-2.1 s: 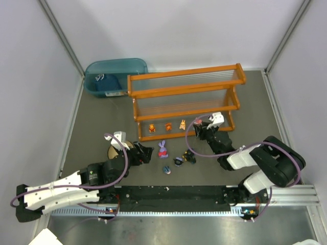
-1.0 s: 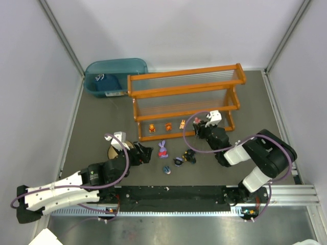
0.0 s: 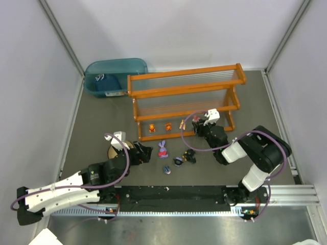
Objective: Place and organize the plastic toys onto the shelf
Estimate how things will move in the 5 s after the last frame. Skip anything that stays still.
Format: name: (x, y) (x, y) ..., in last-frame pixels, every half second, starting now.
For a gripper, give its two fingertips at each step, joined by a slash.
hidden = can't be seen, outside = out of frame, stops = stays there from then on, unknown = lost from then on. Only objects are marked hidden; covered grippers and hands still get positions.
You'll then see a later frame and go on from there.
robot's right gripper: (194, 121)/(200, 120) (195, 122)/(201, 120) (196, 122)/(202, 120) (197, 122)/(203, 121) (196, 124)/(205, 122) (195, 124)/(205, 122) (194, 125)/(206, 122) (195, 127)/(207, 123) (195, 129)/(209, 126) (202, 130)/(211, 129) (211, 133)/(211, 133)

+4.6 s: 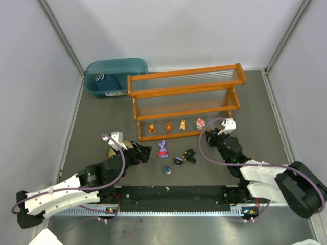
robot's right gripper: (207, 130)/(210, 130) (210, 135)/(210, 135) (208, 133)/(208, 133) (207, 131)/(207, 131) (205, 131)/(206, 131) (205, 130)/(205, 130) (204, 128)/(204, 128) (204, 127)/(204, 127) (204, 127)/(204, 127) (204, 127)/(204, 127) (206, 129)/(206, 129)

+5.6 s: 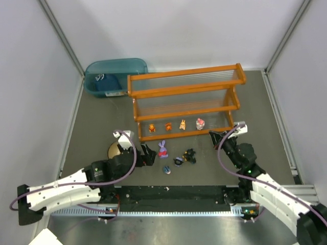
purple bunny toy: (163, 150) (163, 150) (163, 150) hidden hidden hidden (164, 150) (167, 151) (174, 156) (181, 161) (188, 158)
robot's left gripper: (140, 152)/(156, 152) (148, 155)/(165, 156) (152, 153)/(169, 153) (155, 153)/(170, 153) (160, 154)/(171, 153) (161, 155)/(168, 155) (159, 155)/(166, 155) (163, 157)/(168, 158) (171, 164)/(174, 169) (178, 165)/(179, 171) (186, 161)/(187, 167)
robot's right gripper: (210, 131)/(210, 131) (210, 141)/(213, 140) (209, 143)/(213, 143) (209, 144)/(214, 143) (209, 144)/(214, 143) (209, 144)/(214, 143) (209, 144)/(214, 143) (208, 144)/(213, 143) (199, 153)/(202, 149) (198, 159)/(198, 153) (198, 158)/(197, 152)

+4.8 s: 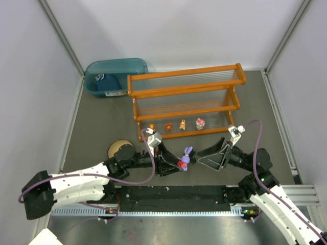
purple bunny toy: (185, 159) (192, 157) (196, 157) (197, 157) (198, 157) (198, 157) (199, 157) (202, 150) (193, 137) (178, 131) hidden
robot's left gripper: (182, 163)/(183, 169) (190, 161)/(189, 167) (194, 161)/(193, 167) (194, 161)/(194, 167) (195, 161)/(195, 167) (196, 161)/(195, 167) (196, 158)/(195, 167) (187, 154)/(188, 168) (152, 150)/(165, 155) (133, 151)/(148, 152) (129, 150)/(145, 150)
robot's right gripper: (198, 159)/(197, 153) (199, 158)/(197, 152) (199, 158)/(197, 153) (199, 158)/(197, 153) (199, 158)/(197, 153) (199, 157)/(198, 154) (200, 157)/(199, 155) (201, 151)/(201, 149) (190, 143)/(194, 141) (170, 123)/(175, 121) (159, 108)/(165, 106)

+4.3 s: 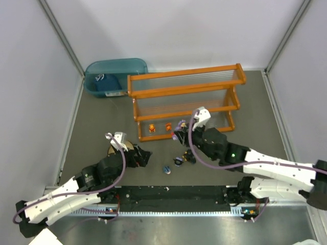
purple bunny toy: (178, 131) hidden hidden hidden hidden hidden hidden hidden hidden hidden (154, 108)
robot's left gripper: (136, 151)/(151, 152) (130, 150)/(146, 151) (128, 150)/(144, 151) (127, 150)/(143, 150) (126, 149)/(142, 149) (124, 149)/(140, 148) stops
robot's right gripper: (176, 130)/(181, 128) (162, 111)/(168, 109) (158, 105)/(163, 104) (157, 107)/(162, 106) (154, 105)/(160, 104) (153, 106)/(158, 105) (153, 105)/(158, 104) (152, 105)/(158, 104) (151, 106)/(159, 105) (149, 107)/(160, 105) (149, 110)/(162, 107)

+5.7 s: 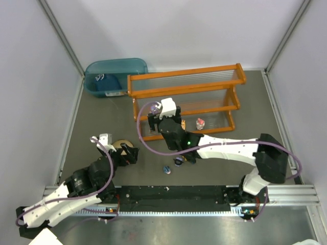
robot's left gripper: (122, 149)/(138, 147) (136, 152)/(150, 153) (147, 158)/(159, 162) (154, 167)/(166, 173) (156, 166)/(169, 173) (160, 164)/(171, 170) (163, 165)/(172, 170) (164, 166)/(172, 170) (165, 167)/(171, 171) (164, 166)/(169, 169) (163, 152)/(170, 155)
robot's right gripper: (152, 117)/(168, 112) (179, 139)/(195, 135) (191, 154)/(206, 150) (194, 155)/(209, 152) (195, 157)/(210, 153) (195, 157)/(210, 154) (195, 157)/(210, 154) (196, 158)/(210, 154) (195, 158)/(210, 154) (196, 158)/(211, 154) (182, 173)/(194, 158)

